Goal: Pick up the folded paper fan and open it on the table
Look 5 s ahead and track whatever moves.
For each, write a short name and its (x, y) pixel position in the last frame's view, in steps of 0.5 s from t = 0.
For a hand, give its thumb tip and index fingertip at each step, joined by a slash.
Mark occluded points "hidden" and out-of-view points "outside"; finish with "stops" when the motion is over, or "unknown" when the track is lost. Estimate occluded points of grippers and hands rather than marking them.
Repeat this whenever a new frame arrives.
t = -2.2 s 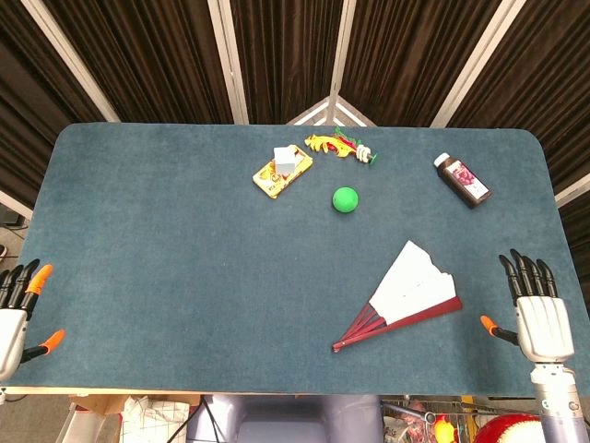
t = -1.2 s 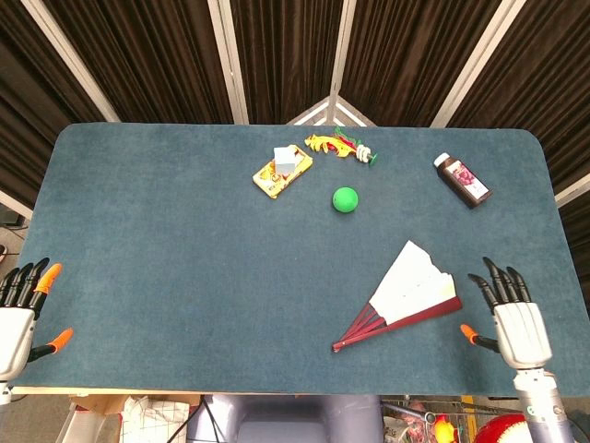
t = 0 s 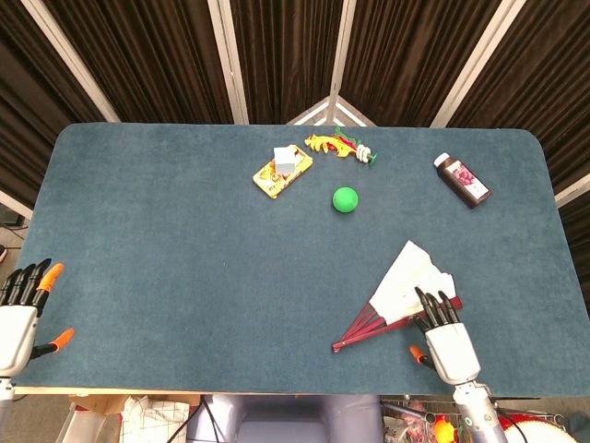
paper folding fan with red ribs: (404, 296) (404, 296) (404, 296) (403, 295) (402, 292) (403, 288) (402, 287) (401, 287) (400, 286) (395, 287) (394, 286)
right robot hand: (411, 347)/(409, 317) (412, 335)/(411, 311) (415, 327)/(414, 306) (414, 322)/(413, 303) (412, 316)/(411, 298) (413, 310)/(413, 293) (408, 307)/(411, 296) (407, 306)/(408, 294) (407, 305)/(406, 291) (398, 311)/(396, 298) (394, 314)/(393, 304)

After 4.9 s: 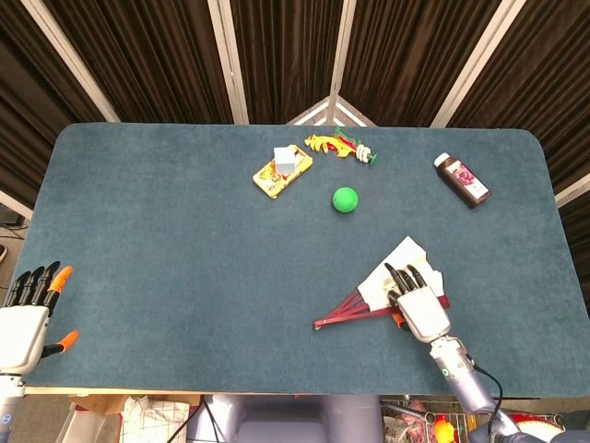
paper folding fan with red ribs: (394, 286) (394, 286) (399, 282) (403, 281) (401, 281) (390, 279) (366, 273) (330, 265) (293, 265) (270, 275) (254, 282)
left robot hand: (78, 332)/(71, 268) (79, 332)/(73, 269) (79, 333)/(74, 269) (79, 334)/(76, 269) (83, 333)/(81, 269) (109, 329)/(111, 266) (143, 314)/(147, 253) (161, 305)/(160, 242) (175, 297)/(170, 233) (204, 295)/(202, 232) (232, 302)/(235, 243)
right robot hand: (394, 314)/(393, 304) (394, 315)/(392, 305) (400, 304)/(400, 292) (401, 301)/(401, 290) (395, 301)/(397, 291) (388, 290)/(391, 281) (368, 281)/(371, 270) (335, 272)/(338, 261) (302, 271)/(306, 260) (282, 279)/(286, 268) (269, 287)/(272, 276)

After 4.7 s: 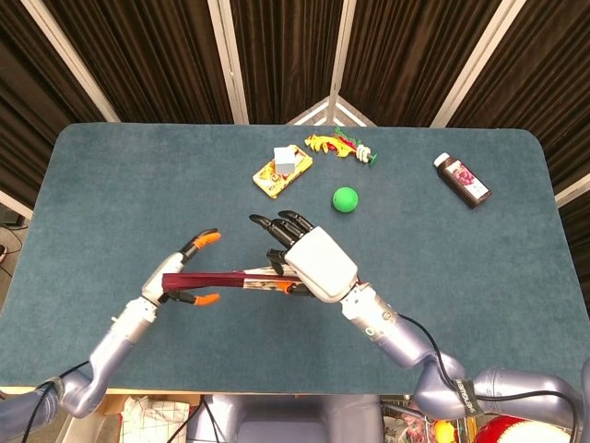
paper folding fan with red ribs: (264, 280) (248, 284) (235, 299) (241, 293) (244, 292) (249, 287) (265, 264) (273, 249) (281, 239) (288, 233) (295, 227)
left robot hand: (219, 296)/(220, 235) (241, 305)/(244, 247) (247, 308)/(255, 268) (247, 304)/(247, 278) (242, 300)/(240, 280) (232, 293)/(230, 280) (208, 280)/(208, 273) (198, 274)/(192, 265) (190, 269)/(185, 259) stops
right robot hand: (277, 283)/(280, 273) (264, 290)/(266, 278) (252, 303)/(254, 292) (257, 297)/(260, 286) (262, 296)/(265, 286) (272, 291)/(275, 281) (298, 271)/(303, 261) (324, 256)/(329, 245) (345, 246)/(349, 234) (359, 242)/(362, 229) (371, 240)/(373, 228)

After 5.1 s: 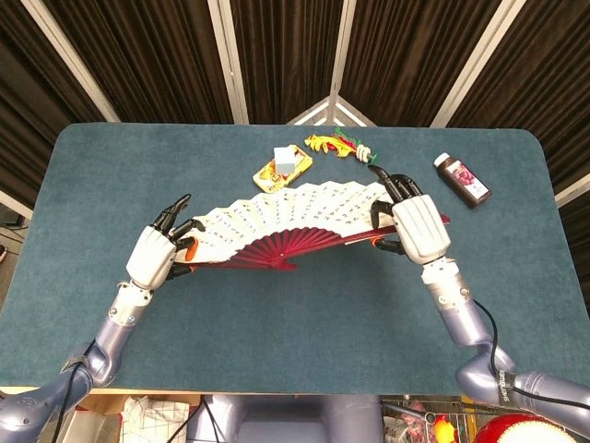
paper folding fan with red ribs: (297, 224) (303, 234) (305, 230) (304, 234) (303, 234) (292, 246) (283, 250) (267, 251) (258, 251) stops
green ball: hidden (345, 199) (345, 199) (345, 199) (343, 197) (328, 194) (324, 193) (328, 190) (334, 190) stops
left robot hand: (194, 269)/(188, 259) (204, 274)/(200, 265) (205, 275)/(202, 267) (209, 275)/(223, 245) (208, 273)/(212, 256) (207, 274)/(211, 262) (196, 282)/(213, 241) (159, 279)/(178, 228) (131, 287)/(150, 229) (105, 299)/(112, 236) (55, 316)/(41, 252)
right robot hand: (372, 240)/(375, 227) (375, 246)/(378, 234) (382, 245)/(384, 233) (382, 248)/(383, 236) (394, 252)/(383, 202) (429, 240)/(413, 187) (435, 238)/(422, 184) (431, 240)/(419, 187) (427, 243)/(416, 190) (427, 279)/(426, 225) (458, 305)/(466, 253)

